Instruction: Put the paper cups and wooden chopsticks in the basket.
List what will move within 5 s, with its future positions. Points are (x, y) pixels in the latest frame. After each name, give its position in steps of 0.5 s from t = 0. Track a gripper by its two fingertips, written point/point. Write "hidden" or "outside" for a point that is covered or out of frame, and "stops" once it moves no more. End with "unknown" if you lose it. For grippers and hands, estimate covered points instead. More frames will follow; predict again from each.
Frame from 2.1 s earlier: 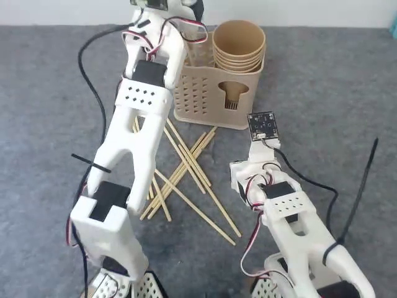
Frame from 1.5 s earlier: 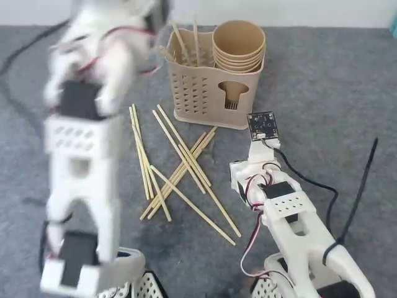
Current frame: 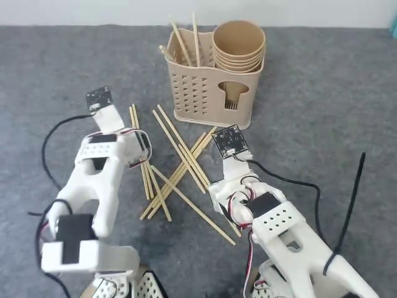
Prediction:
wooden chopstick: (151, 173) (151, 173) (145, 173) (141, 169) (130, 147) (126, 145) stops
wooden chopstick: (210, 191) (210, 191) (210, 191) (210, 191) (210, 191) (207, 193) (219, 192) (221, 130) (220, 79) hidden hidden
wooden chopstick: (184, 145) (184, 145) (184, 145) (184, 145) (184, 145) (190, 140) (189, 142) (185, 142) (191, 134) (196, 138) (196, 138)
left gripper: (129, 153)/(144, 150) (136, 154)/(150, 152) (138, 153)/(141, 152) (132, 142)/(136, 141) (117, 127)/(122, 125) (110, 124)/(114, 122) (110, 125)/(115, 124) (110, 124)/(114, 122) (111, 127)/(116, 125) stops
right gripper: (220, 202)/(233, 197) (220, 202)/(233, 197) (220, 202)/(233, 197) (220, 201)/(233, 196) (202, 193)/(215, 188) (204, 192)/(209, 190) (216, 191)/(221, 189) (218, 137)/(225, 136) (211, 61)/(221, 60) (196, 0)/(208, 0) (200, 5)/(220, 2)

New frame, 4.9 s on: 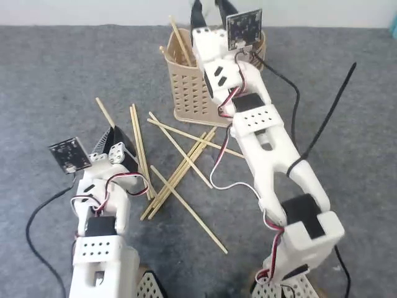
wooden chopstick: (127, 147) (125, 148) (120, 130) (142, 74) (174, 32) (186, 39) (186, 49) stops
left gripper: (112, 127)/(116, 125) (109, 127)/(114, 125) (103, 108)/(107, 106) (121, 48)/(127, 47) (143, 0)/(149, 0) outside outside outside (124, 129)/(138, 126) (133, 151)/(145, 149) (132, 150)/(142, 149)
right gripper: (197, 0)/(218, 0) (225, 61)/(239, 58) (239, 133)/(246, 132) (239, 158)/(243, 157) stops

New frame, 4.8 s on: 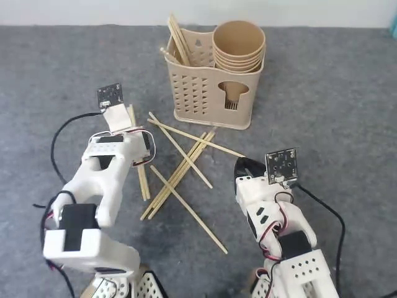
wooden chopstick: (140, 151) (138, 155) (137, 155) (137, 154) (142, 153) (144, 155) (143, 157) stops
left gripper: (135, 152)/(143, 151) (128, 148)/(141, 145) (131, 150)/(143, 148) (131, 152)/(139, 150) (137, 152)/(142, 150) (140, 150)/(145, 149) (133, 144)/(138, 142) (122, 134)/(126, 133) (113, 126)/(117, 125) stops
right gripper: (238, 158)/(242, 157) (238, 158)/(242, 157) (238, 158)/(242, 157) (238, 158)/(242, 157) (238, 158)/(242, 157) (238, 158)/(242, 157) (236, 158)/(242, 157) (231, 160)/(243, 156) (227, 160)/(242, 154) (223, 158)/(235, 149) (222, 156)/(232, 146)

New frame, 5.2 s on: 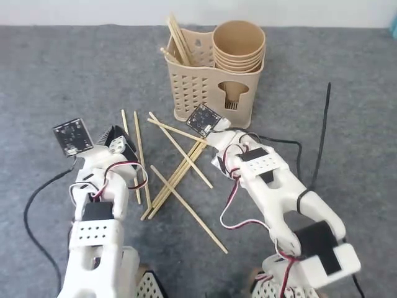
wooden chopstick: (196, 138) (202, 148) (212, 178) (213, 201) (212, 202) (212, 202) (211, 202) (215, 192) (212, 133) (202, 49) (204, 44)
left gripper: (112, 127)/(116, 125) (113, 127)/(116, 126) (113, 129)/(117, 127) (113, 129)/(117, 127) (109, 129)/(113, 128) (101, 130)/(105, 129) (100, 130)/(104, 129) (99, 128)/(103, 127) stops
right gripper: (222, 155)/(232, 145) (228, 163)/(230, 159) (235, 194)/(238, 190) (230, 215)/(236, 208) (203, 204)/(211, 194) (182, 191)/(189, 182) (182, 186)/(185, 183) (183, 170)/(187, 166) (187, 99)/(192, 95) (190, 5)/(198, 3) outside

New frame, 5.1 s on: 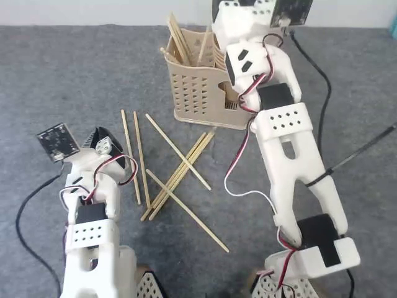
wooden chopstick: (205, 43) (203, 60) stops
left gripper: (97, 128)/(100, 127) (97, 128)/(100, 127) (97, 128)/(100, 127) (90, 114)/(94, 113) (76, 57)/(81, 57) outside outside outside outside (144, 80)/(161, 76) (144, 129)/(161, 125)
right gripper: outside (221, 1)/(244, 3) (243, 124)/(259, 121) (247, 141)/(254, 140) (249, 146)/(253, 146) stops

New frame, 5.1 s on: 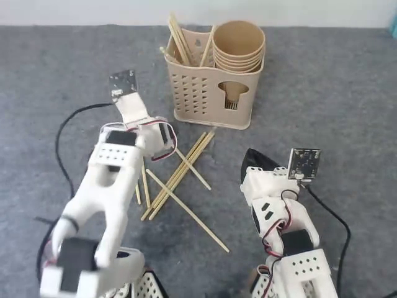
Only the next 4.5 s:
wooden chopstick: (178, 151) (173, 155) (167, 159) (155, 132) (139, 85) (163, 40) (186, 21) (194, 43) (204, 56) (208, 59)
left gripper: (146, 137)/(163, 133) (149, 135)/(160, 133) (152, 134)/(158, 132) (140, 100)/(144, 98) (117, 44)/(122, 41) outside outside outside (137, 0)/(151, 0) (124, 63)/(138, 61)

